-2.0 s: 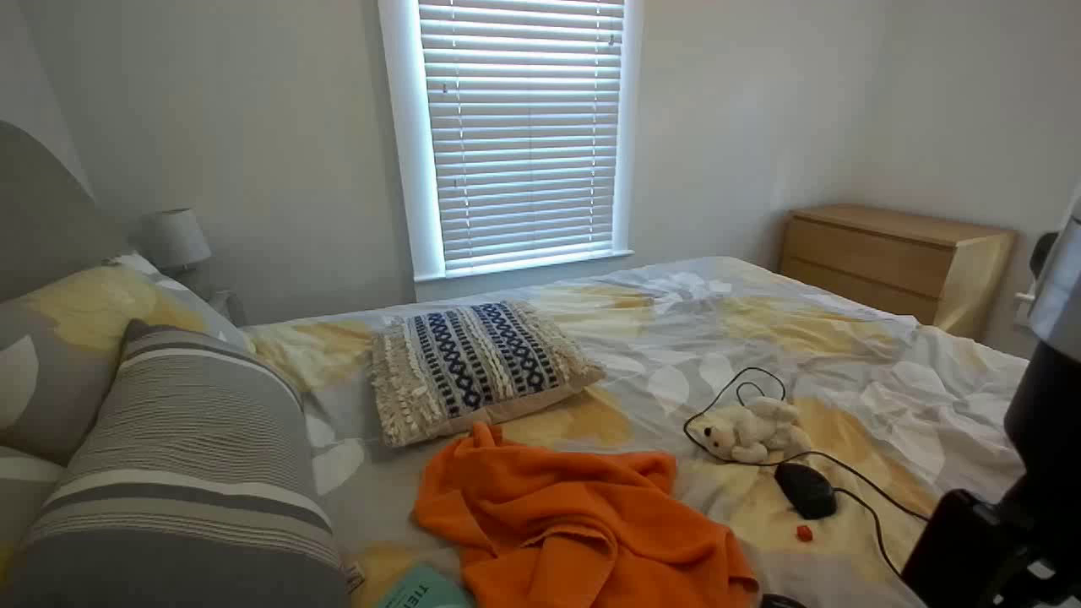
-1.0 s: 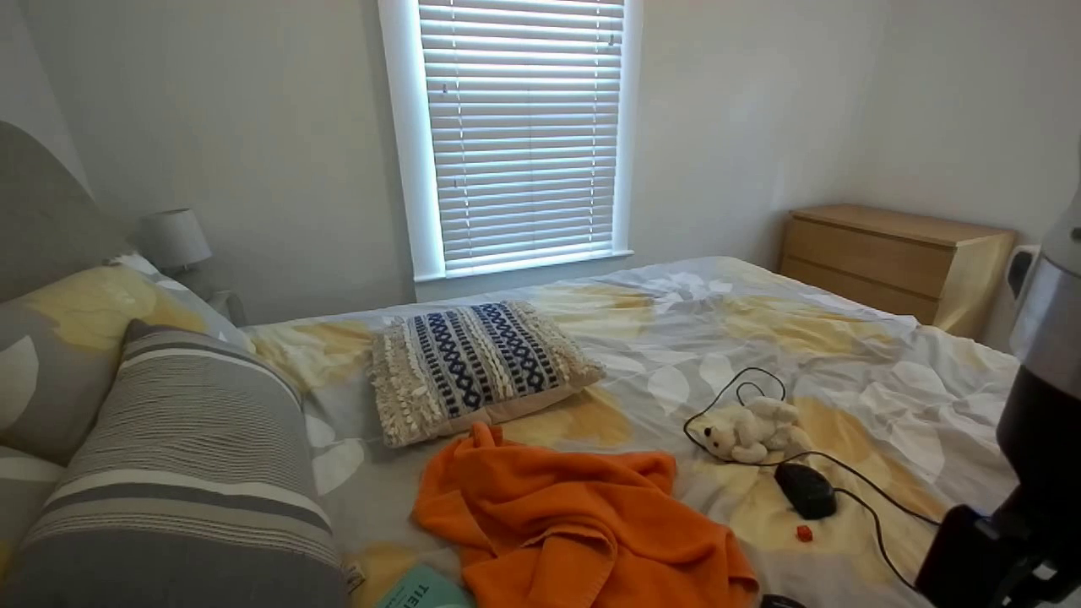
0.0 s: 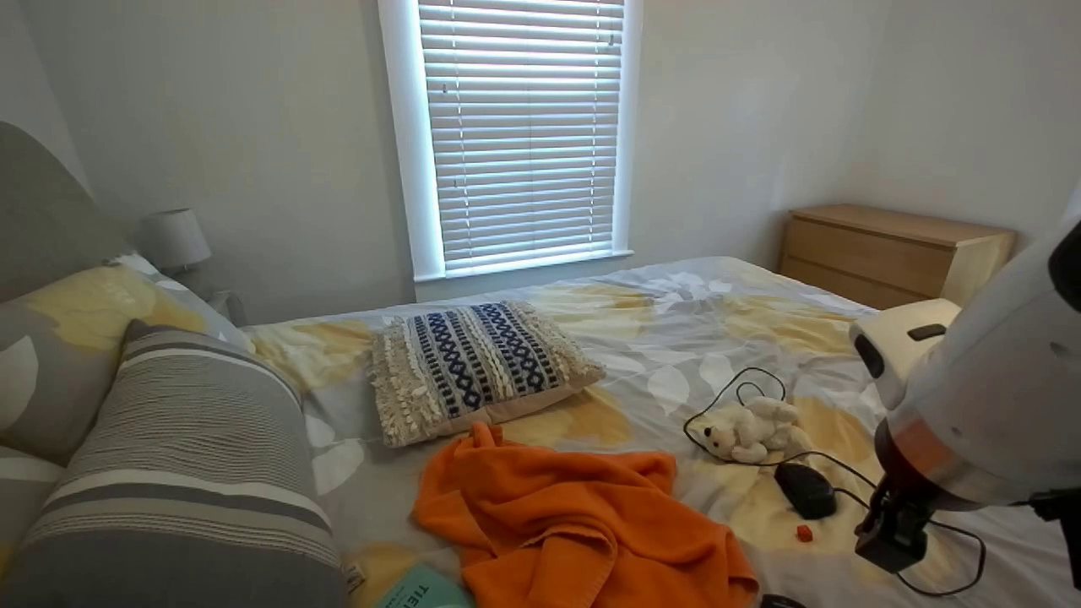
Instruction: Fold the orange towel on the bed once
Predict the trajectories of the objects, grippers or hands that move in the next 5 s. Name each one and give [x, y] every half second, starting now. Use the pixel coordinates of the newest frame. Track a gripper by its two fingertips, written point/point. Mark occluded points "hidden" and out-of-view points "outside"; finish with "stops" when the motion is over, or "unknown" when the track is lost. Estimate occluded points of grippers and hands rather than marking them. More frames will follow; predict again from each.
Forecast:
gripper: [894, 451]/[866, 533] [896, 426]/[874, 510] [786, 435]/[787, 525] [710, 529]/outside [704, 519]/outside [681, 551]/outside outside outside outside [626, 593]/outside outside

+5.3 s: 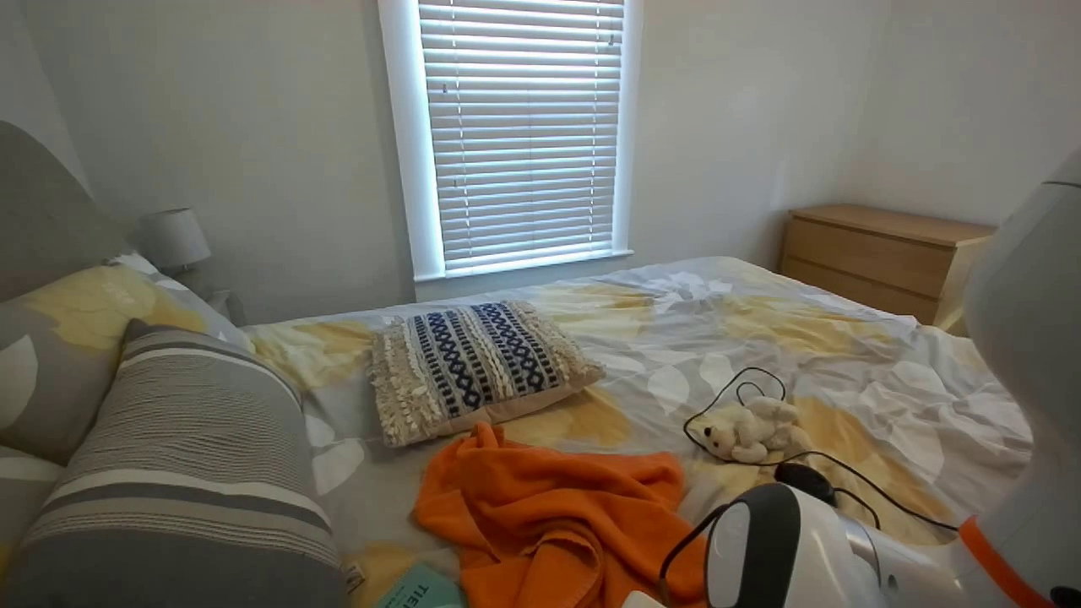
orange towel: [564, 527] [568, 540] [572, 552] [575, 560] [576, 561] [576, 561] [633, 563] [659, 532] [660, 513] [640, 520] [608, 540]
gripper: outside outside outside outside outside outside outside [709, 388]/[710, 396] [669, 374]/[669, 381] [646, 382]/[647, 389] [615, 475]/[616, 482]

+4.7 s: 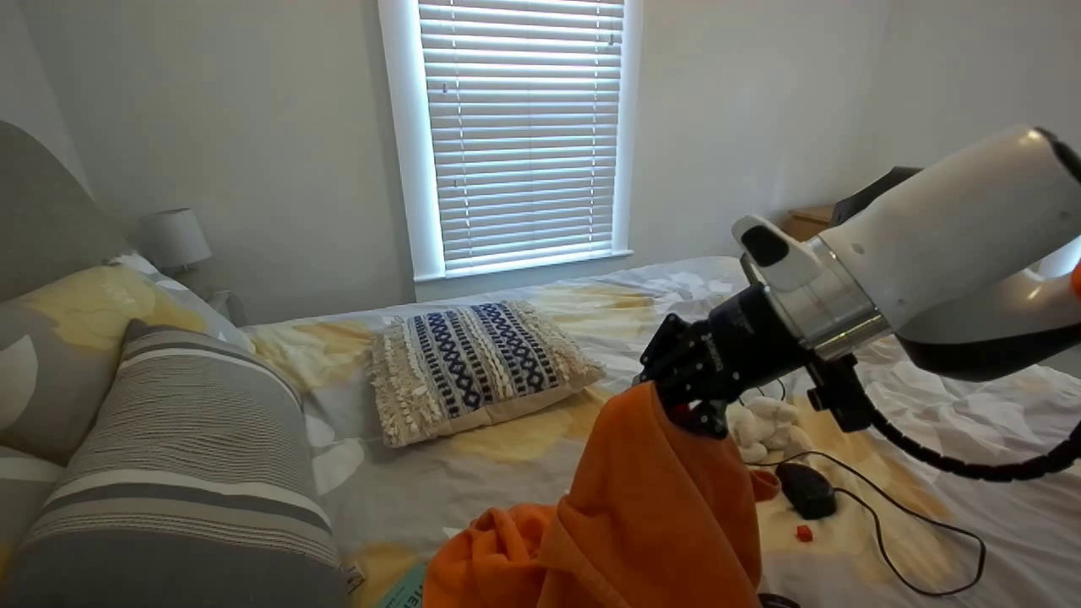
orange towel: [625, 525] [593, 552] [586, 554] stops
gripper: [617, 413]/[618, 420] [606, 494]/[607, 501] [578, 493]/[581, 500] [572, 501]/[575, 507] [572, 523]/[574, 529] [578, 486]/[591, 529] [607, 418]/[624, 478] [654, 423]/[663, 481] [667, 437]/[667, 485] [670, 489]/[656, 525] [679, 494]/[665, 531]

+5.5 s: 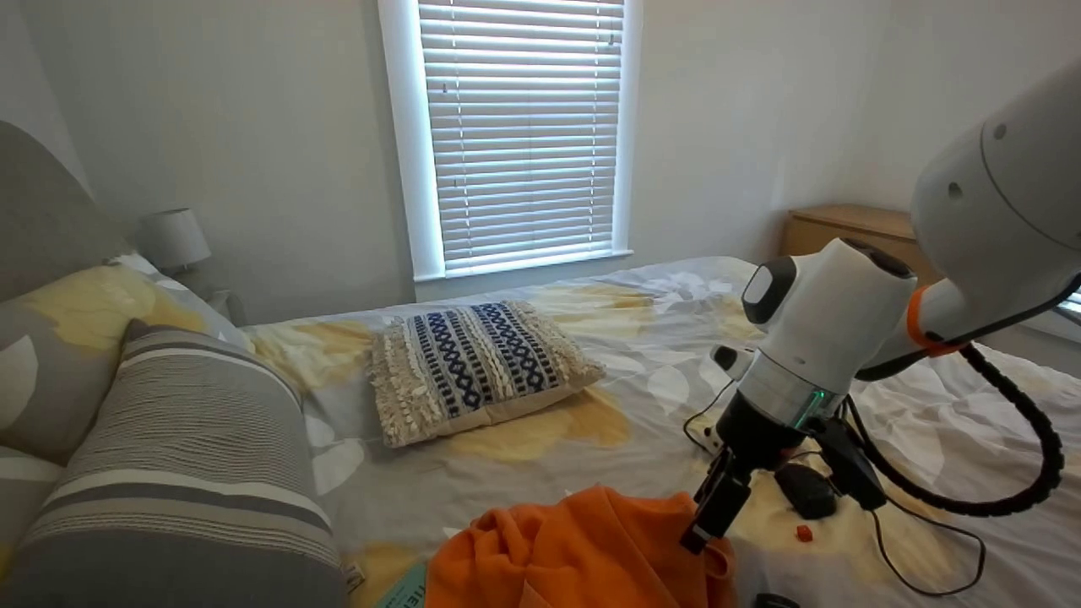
gripper: [700, 507]/[690, 549] [678, 531]/[671, 553] [635, 542]/[633, 543] [559, 470]/[556, 468] [551, 462]/[548, 460] [537, 463]/[533, 462] [501, 523]/[497, 521] [507, 544]/[497, 538] [545, 508]/[505, 481] [651, 537]/[591, 516] [745, 483]/[690, 494]

